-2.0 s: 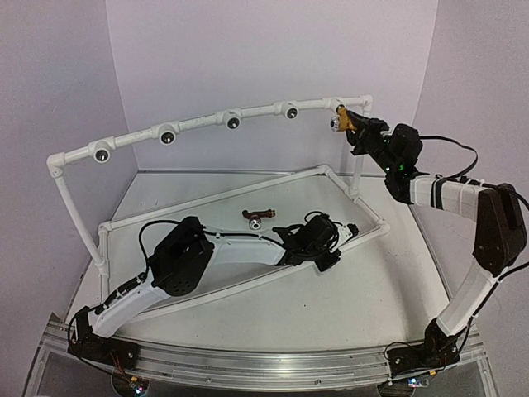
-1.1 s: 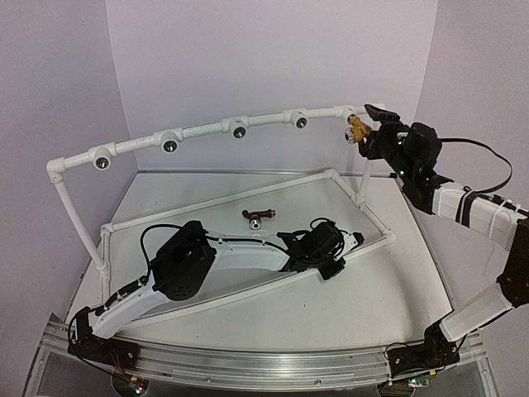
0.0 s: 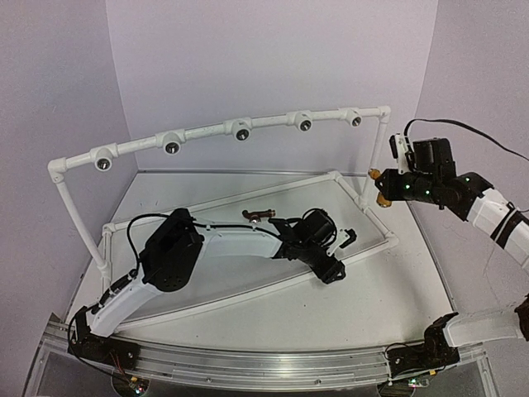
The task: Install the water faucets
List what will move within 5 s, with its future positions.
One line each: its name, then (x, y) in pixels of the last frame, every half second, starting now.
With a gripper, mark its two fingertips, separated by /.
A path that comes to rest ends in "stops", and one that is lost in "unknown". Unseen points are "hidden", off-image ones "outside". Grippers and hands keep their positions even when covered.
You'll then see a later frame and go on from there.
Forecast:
yellow faucet: (382, 189) (337, 222) (311, 230) (307, 231) (306, 229) (306, 223) (309, 209) (313, 195) (317, 180) (320, 166) (324, 152)
left gripper: (340, 280)/(345, 270) (302, 215)/(302, 209) (299, 207)/(297, 203) (302, 212)/(300, 208) (300, 209)/(298, 205) (298, 207)/(296, 204) (300, 219)/(300, 215) (302, 231)/(304, 225) (304, 242)/(307, 236) (306, 254)/(311, 246) (308, 265)/(314, 257)
right gripper: (374, 183)/(382, 179) (326, 221)/(331, 214) (300, 228)/(303, 220) (293, 227)/(300, 215) (293, 221)/(299, 211) (296, 213)/(299, 207) (300, 200)/(302, 196) (304, 187)/(305, 185) (308, 173)/(308, 174) (312, 160)/(312, 163) (316, 146)/(315, 152)

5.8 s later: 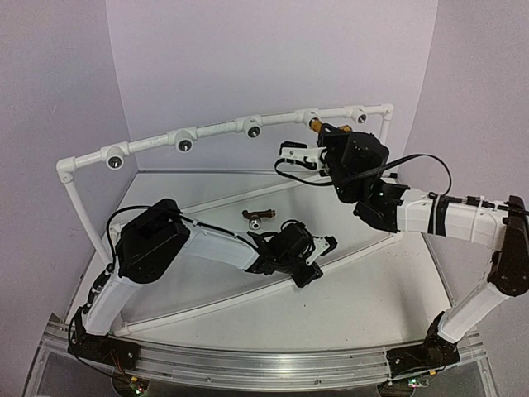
right gripper: (323, 125)/(320, 135) (323, 124)/(319, 134) (322, 124)/(320, 133) (322, 128)/(324, 127) (321, 131)/(326, 123) stops

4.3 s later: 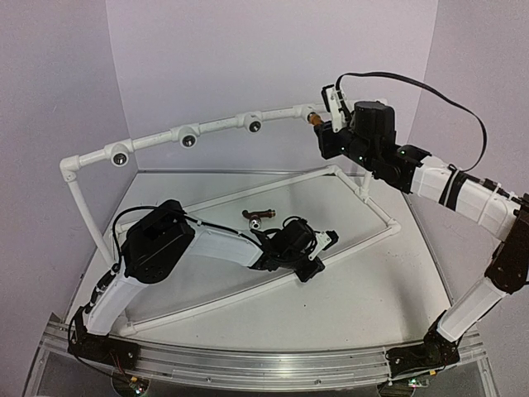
yellow faucet: (323, 131) (321, 132) (319, 132) (318, 131) (317, 129) (315, 127) (314, 125) (314, 123) (316, 121) (318, 124) (321, 128)
right gripper: (315, 127)/(325, 123) (314, 126)/(323, 123) (313, 125)/(322, 122) (312, 122)/(320, 123) (313, 119)/(320, 125) (314, 117)/(319, 126) (315, 115)/(318, 126) (318, 114)/(318, 127) (321, 114)/(318, 128) (327, 115)/(323, 134) (333, 116)/(329, 142)

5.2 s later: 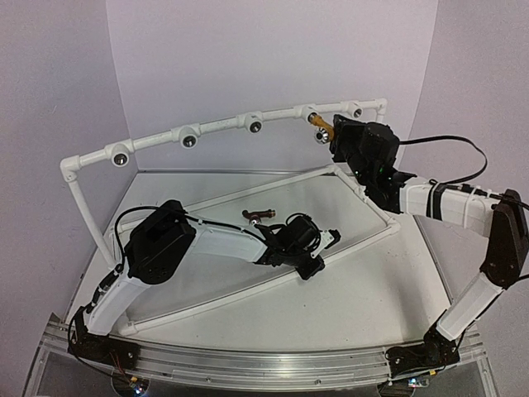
yellow faucet: (322, 130) (318, 132) (312, 130) (312, 131) (313, 128) (313, 126) (302, 125) (303, 136) (320, 164) (320, 203) (306, 211)
left gripper: (315, 276)/(322, 267) (315, 276)/(322, 267) (315, 276)/(322, 267) (315, 276)/(322, 267) (313, 275)/(321, 266) (311, 274)/(319, 265) (309, 272)/(317, 263) (308, 273)/(316, 264) (307, 278)/(314, 270) (290, 206)/(289, 200) (283, 193)/(281, 189)
right gripper: (336, 116)/(331, 145) (328, 114)/(327, 140) (317, 108)/(319, 129) (315, 109)/(320, 127) (307, 111)/(315, 118) (301, 113)/(311, 112) (307, 112)/(308, 118) (312, 120)/(311, 129) (318, 142)/(323, 147) (305, 178)/(311, 175) (288, 186)/(294, 181)

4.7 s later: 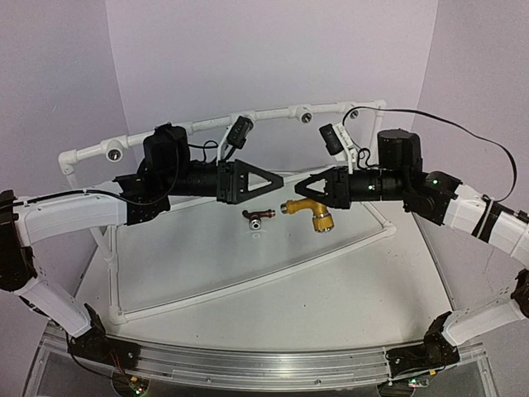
yellow faucet: (312, 213) (303, 210) (294, 207) (287, 210) (306, 207) (344, 177) (345, 154) (335, 153) (332, 141) (331, 127) (330, 126)
left gripper: (283, 183)/(281, 179) (283, 199)/(282, 194) (279, 208)/(277, 203) (273, 210)/(272, 205) (272, 214)/(271, 209) (286, 254)/(295, 247) (300, 285)/(309, 276) (300, 280)/(308, 270) stops
right gripper: (294, 189)/(300, 184) (285, 184)/(291, 180) (279, 192)/(285, 187) (274, 206)/(279, 200) (292, 202)/(298, 196) (334, 174)/(341, 167) (333, 153)/(339, 147) (327, 147)/(325, 155) (326, 135)/(323, 145) (326, 122)/(322, 132) (324, 120)/(321, 131)

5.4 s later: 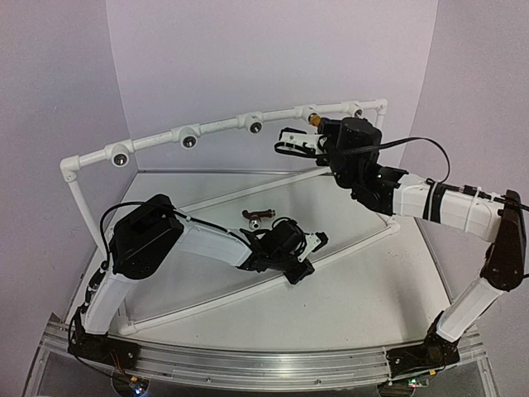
right gripper: (323, 119)/(320, 130) (322, 127)/(326, 117) (322, 127)/(327, 117) (320, 127)/(327, 117) (319, 127)/(327, 118) (318, 127)/(326, 118) (318, 127)/(326, 118) (316, 125)/(325, 118) stops

